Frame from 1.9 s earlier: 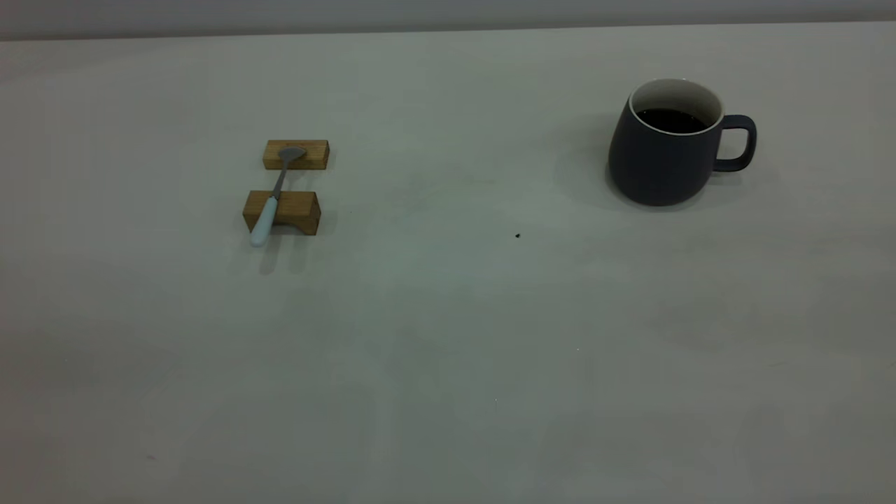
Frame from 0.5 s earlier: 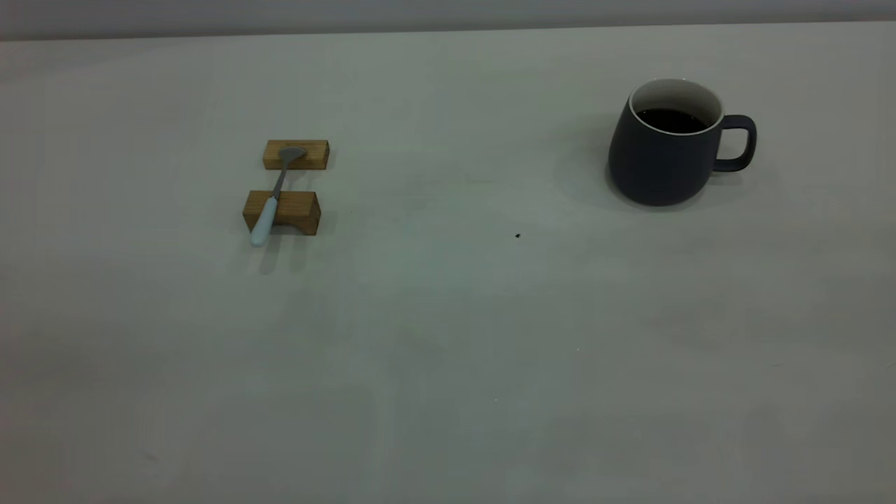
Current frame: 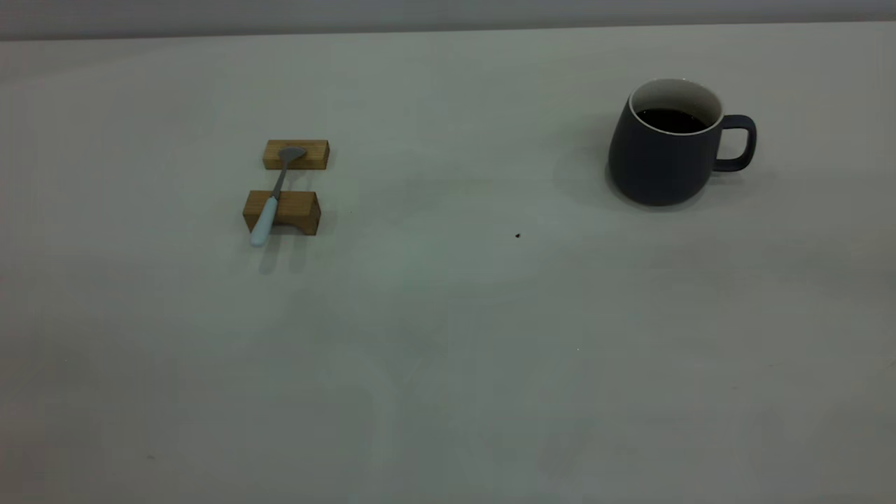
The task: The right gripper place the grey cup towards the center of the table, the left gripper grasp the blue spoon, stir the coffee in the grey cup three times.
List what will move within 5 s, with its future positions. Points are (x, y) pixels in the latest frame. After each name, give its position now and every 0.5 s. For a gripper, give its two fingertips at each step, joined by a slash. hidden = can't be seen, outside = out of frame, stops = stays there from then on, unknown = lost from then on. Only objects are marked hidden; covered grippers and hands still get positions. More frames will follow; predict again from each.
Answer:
dark grey cup of coffee: (672, 143) (672, 143) (672, 143) (672, 143) (672, 143) (672, 143) (638, 150) (595, 159) (550, 166) (499, 170) (474, 170)
robot's right gripper: outside outside (808, 43)/outside (770, 123)/(768, 74) (744, 145)/(741, 101) (728, 185)/(724, 150) (721, 183)/(718, 152) (678, 179)/(677, 165) (589, 186)/(587, 172) (525, 191)/(522, 177) (540, 186)/(538, 173)

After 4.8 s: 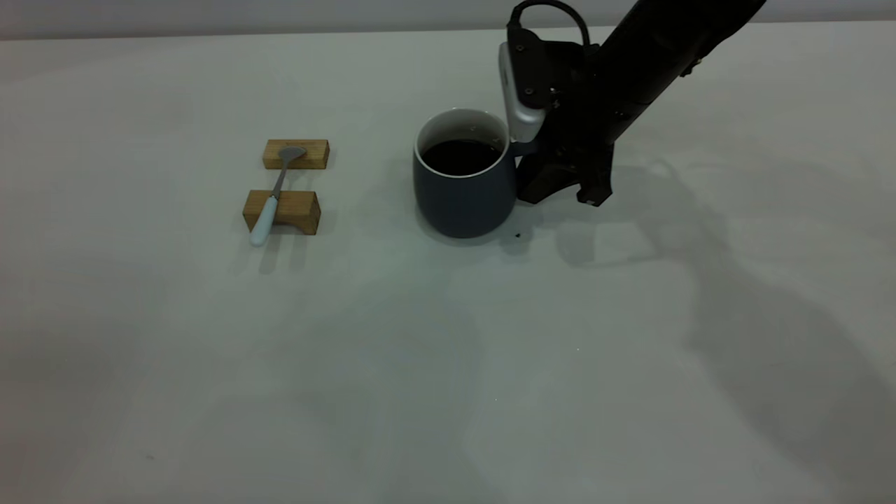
robot's right gripper: (529, 191)/(527, 177) (540, 185)/(538, 171) (535, 183)/(533, 161) (551, 171)/(555, 136) (594, 116)/(610, 95) outside outside outside outside outside outside

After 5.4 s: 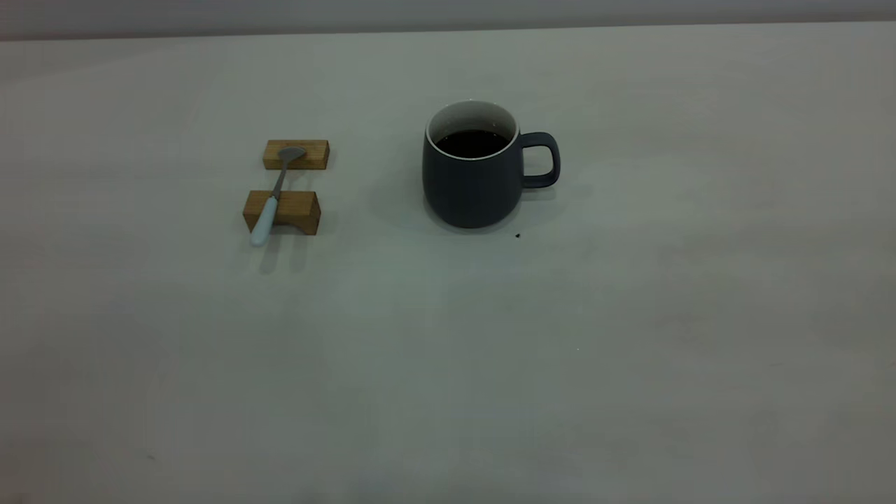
spoon with light blue handle: (276, 197) (276, 197) (276, 197) (276, 197) (276, 197) (276, 197) (276, 197) (276, 197) (274, 197) (253, 158) (231, 74)
robot's left gripper: outside outside (123, 156)/(193, 147) (201, 191)/(263, 187) (222, 222)/(282, 218) (229, 242)/(287, 238) (260, 243)/(307, 241) (263, 246)/(304, 245) (264, 243)/(293, 243) (254, 217)/(269, 218) (281, 94)/(297, 89)

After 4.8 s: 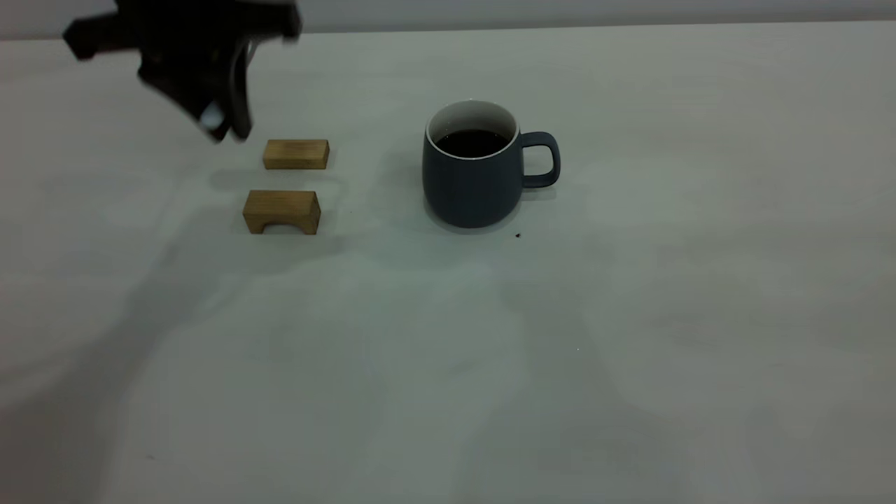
spoon with light blue handle: (231, 74) hidden hidden (420, 27) (472, 72) (497, 96) (510, 109) (488, 115) (499, 110) (501, 112) (483, 120)
robot's left gripper: (229, 132)/(246, 130) outside outside outside (529, 10)/(525, 2) (527, 68)/(523, 60) (554, 71)/(549, 62) (543, 88)/(541, 81) (534, 57)/(530, 50) (537, 101)/(537, 92) (514, 77)/(512, 71)

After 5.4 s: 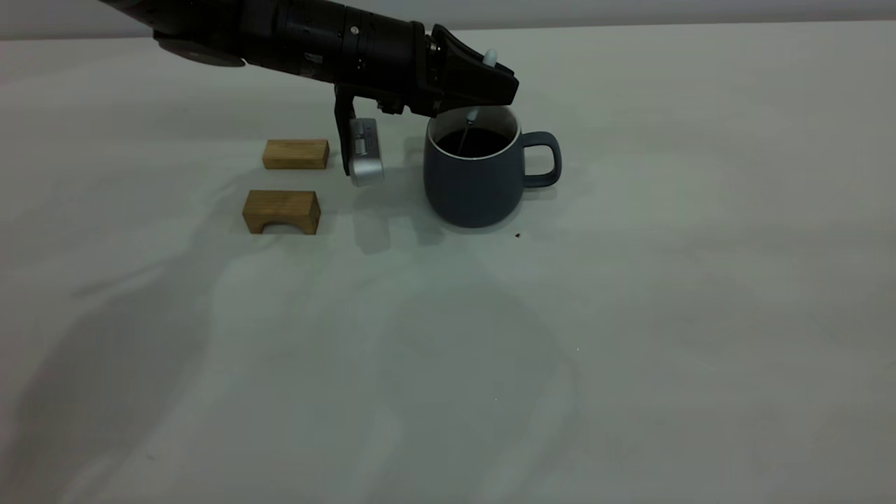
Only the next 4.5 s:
spoon with light blue handle: (468, 127) (474, 124) (480, 121) stops
robot's left gripper: (512, 92)/(509, 86) (517, 92)/(514, 84) (521, 89)/(514, 64) outside outside outside outside outside outside outside

